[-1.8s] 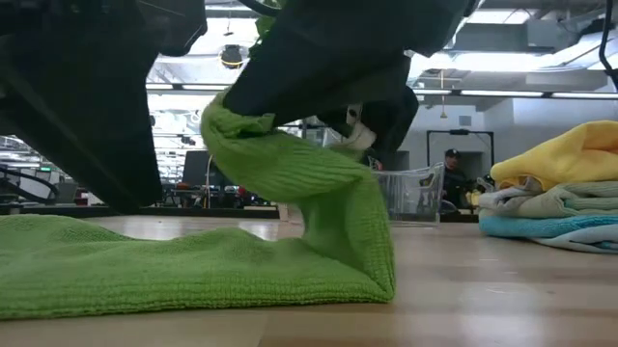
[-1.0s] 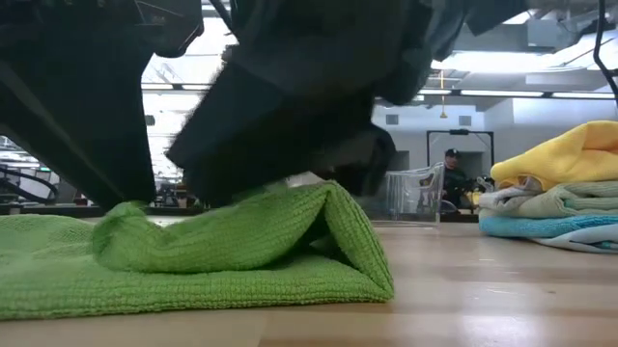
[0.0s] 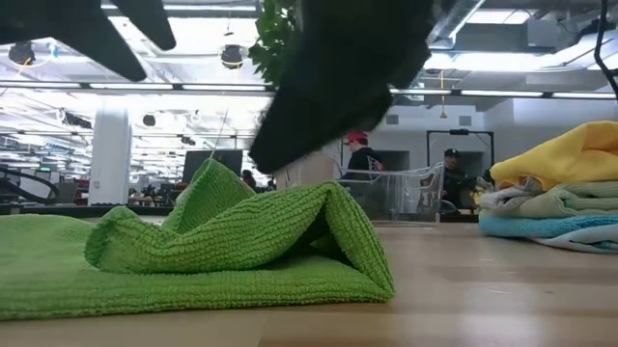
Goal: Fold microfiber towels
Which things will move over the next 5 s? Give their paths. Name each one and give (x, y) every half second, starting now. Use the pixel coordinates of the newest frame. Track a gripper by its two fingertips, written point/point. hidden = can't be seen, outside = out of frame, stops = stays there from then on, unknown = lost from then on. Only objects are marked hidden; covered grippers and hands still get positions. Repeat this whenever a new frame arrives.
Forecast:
robot's left gripper: (147, 67)/(173, 39) (135, 67)/(160, 38) (120, 128)/(134, 112) (186, 179)/(187, 180) (190, 198)/(184, 206) (201, 197)/(201, 203) (155, 186)/(155, 186) (160, 189)/(160, 189) (151, 193)/(151, 193) (125, 203)/(125, 203) (97, 198)/(91, 206)
robot's right gripper: (260, 158)/(266, 170) (211, 118)/(222, 138) (301, 86)/(298, 108) (364, 31)/(357, 60) (369, 48)/(364, 71) (384, 59)/(378, 81) (371, 56)/(367, 77) (323, 62)/(322, 93) (319, 169)/(320, 191) (348, 276)/(345, 282) (352, 279)/(348, 285)

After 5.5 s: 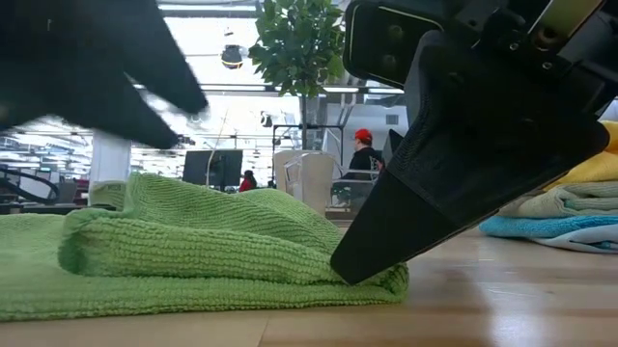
green microfiber towel: (183, 254) (188, 275) (174, 274) (169, 270) (169, 258) (174, 266) (182, 270) stops
robot's left gripper: (189, 119)/(211, 89) (125, 316)/(126, 315) (124, 283)/(125, 282) (122, 265)/(123, 265) (189, 117)/(190, 116) (160, 247)/(161, 246) (182, 244)/(183, 243) (200, 79)/(201, 78) (127, 262)/(127, 262) outside (179, 72)/(179, 72)
robot's right gripper: (352, 279)/(348, 285) (362, 261)/(354, 273) (248, 151)/(254, 165) (239, 251)/(244, 254) (240, 251)/(242, 252) (241, 222)/(242, 223) (229, 215)/(230, 217) outside/(246, 345) outside/(244, 345) (238, 341)/(239, 339) (214, 99)/(215, 104)

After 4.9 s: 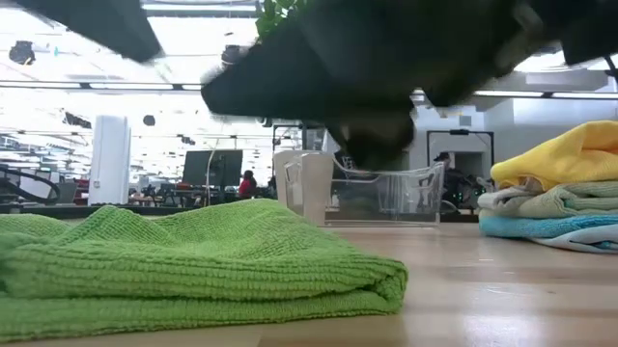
green microfiber towel: (182, 270) (177, 266) (169, 264) stops
robot's left gripper: (153, 43)/(153, 43) (186, 178)/(186, 178) (162, 215)/(162, 215) outside outside outside outside outside outside outside outside
robot's right gripper: (214, 126)/(215, 132) (248, 199)/(250, 199) (269, 219)/(271, 221) (304, 16)/(302, 21) (308, 67)/(303, 85) (305, 77)/(302, 95) (287, 91)/(287, 107) (289, 98)/(289, 114) (266, 101)/(265, 121) (114, 237)/(121, 240) (97, 116)/(102, 120)

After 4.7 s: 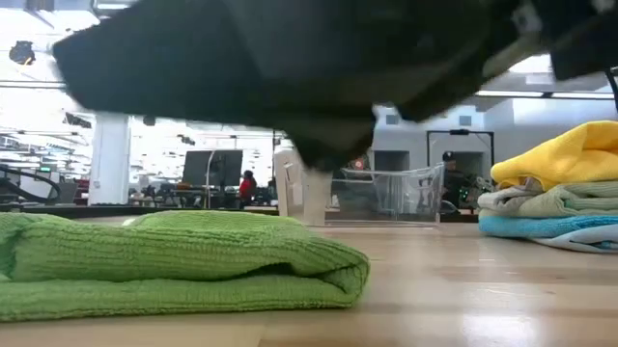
green microfiber towel: (171, 264) (171, 264) (164, 259) (154, 248) (163, 246) (185, 250) (196, 255) (197, 250) stops
robot's left gripper: outside outside outside outside (270, 73)/(271, 70) (318, 111)/(321, 106) (308, 223)/(316, 215) (328, 192)/(341, 181) (339, 128)/(345, 123) (175, 26)/(177, 25) (79, 31)/(81, 29)
robot's right gripper: (82, 105)/(85, 110) (90, 162)/(93, 164) (104, 284)/(107, 283) outside outside outside outside outside outside outside (155, 176)/(186, 183)

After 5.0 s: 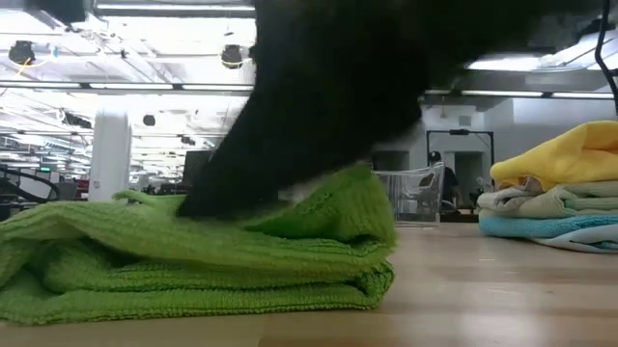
green microfiber towel: (201, 252) (199, 252) (199, 253) (200, 248) (207, 245) (212, 249) (212, 254) (212, 254) (217, 254) (243, 253) (261, 245)
robot's left gripper: (79, 31)/(81, 29) outside outside outside outside (152, 9)/(153, 5) (159, 61)/(165, 45) (134, 146)/(174, 99) (126, 256)/(187, 195) (162, 278)/(207, 237) (200, 260)/(201, 259)
robot's right gripper: (155, 176)/(186, 183) (184, 112)/(207, 127) (136, 144)/(168, 154) (176, 234)/(195, 231) (226, 156)/(231, 158) (292, 206)/(297, 205) (329, 147)/(349, 157) (352, 155)/(393, 186) (332, 196)/(384, 226) (305, 258)/(355, 282) (329, 275)/(332, 276)

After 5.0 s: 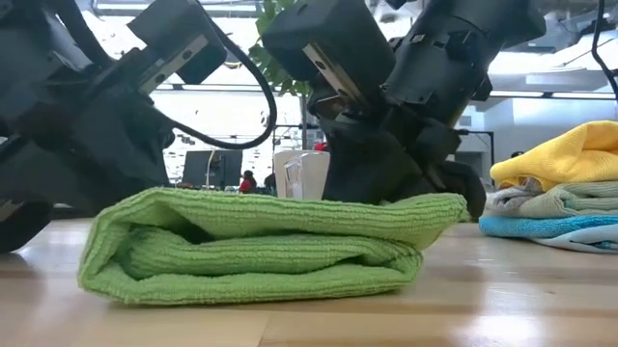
green microfiber towel: (261, 245) (356, 181) (450, 118) (532, 77) (559, 124) (559, 130) (557, 126) (561, 133) (566, 140) stops
robot's left gripper: (200, 260)/(201, 259) (221, 214)/(221, 214) (376, 90)/(376, 90) (471, 65)/(471, 65) (530, 117)/(531, 116) (525, 96)/(526, 94) (500, 124)/(510, 112) (498, 123)/(510, 107) (535, 112)/(558, 90) (543, 208)/(589, 183) (529, 221)/(580, 199)
robot's right gripper: (329, 275)/(332, 276) (336, 243)/(338, 244) (418, 114)/(419, 115) (537, 90)/(538, 91) (586, 138)/(599, 140) (581, 129)/(611, 136) (535, 101)/(558, 120) (565, 164)/(597, 169) (571, 176)/(603, 176) (568, 167)/(601, 171) (555, 140)/(584, 150)

